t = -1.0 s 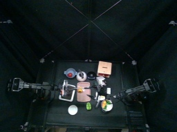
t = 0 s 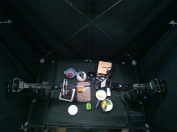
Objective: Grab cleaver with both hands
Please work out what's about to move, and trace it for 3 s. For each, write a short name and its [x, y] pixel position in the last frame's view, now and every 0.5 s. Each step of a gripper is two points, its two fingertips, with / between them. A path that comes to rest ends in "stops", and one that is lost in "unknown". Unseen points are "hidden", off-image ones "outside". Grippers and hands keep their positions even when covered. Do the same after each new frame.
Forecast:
robot's right gripper: [94, 79]/[98, 77] [93, 80]/[98, 77] [91, 87]/[94, 82] [89, 90]/[91, 84] [89, 92]/[90, 86] stops

